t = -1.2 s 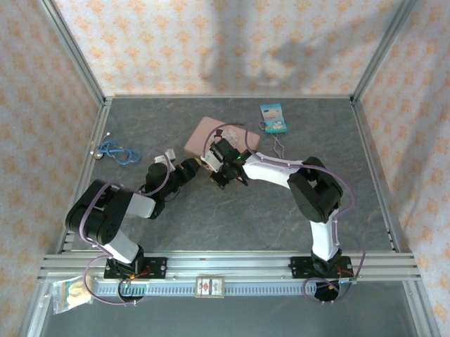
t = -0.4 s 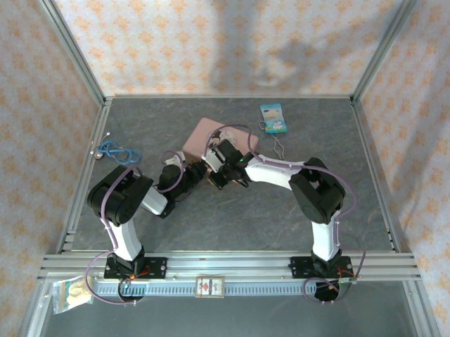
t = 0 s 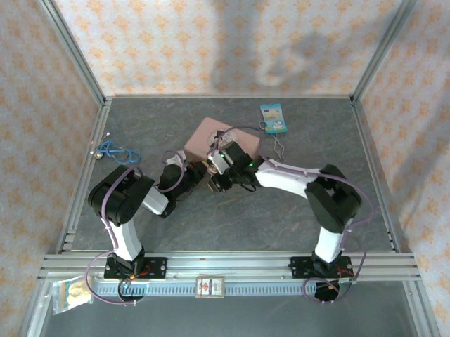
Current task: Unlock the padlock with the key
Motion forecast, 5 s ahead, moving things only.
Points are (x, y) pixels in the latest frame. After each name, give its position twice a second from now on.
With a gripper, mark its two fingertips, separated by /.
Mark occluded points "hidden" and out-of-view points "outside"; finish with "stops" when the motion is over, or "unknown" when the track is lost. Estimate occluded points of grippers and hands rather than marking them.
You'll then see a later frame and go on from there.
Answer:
pink tin box: (222, 150) (221, 150) (219, 150) (218, 148) (218, 147) (215, 144) (212, 141) stops
brass padlock: (210, 171) (212, 173) (211, 173) (207, 172) (204, 170) (208, 183) (217, 202) (223, 202) (229, 203) (233, 203) (233, 203)
small key: hidden (217, 181) (217, 181) (213, 179) (209, 176) (212, 190) (219, 209) (226, 210) (233, 211) (237, 211) (237, 211)
robot's left gripper: (207, 164)/(207, 164) (206, 163)/(206, 163) (205, 164)/(205, 164) (200, 164)/(200, 164) (193, 160)/(193, 160) (193, 167)/(193, 167) (218, 189)/(218, 189) (225, 191)/(231, 190) (190, 159)/(211, 156) (129, 158)/(154, 149) (122, 165)/(147, 157)
robot's right gripper: (212, 184)/(219, 178) (234, 155)/(253, 155) (237, 156)/(254, 161) (242, 159)/(254, 165) (244, 158)/(255, 163) (233, 140)/(245, 146) (235, 132)/(257, 136) (261, 150)/(286, 154) (299, 148)/(323, 156) (304, 150)/(328, 158) (311, 154)/(335, 162)

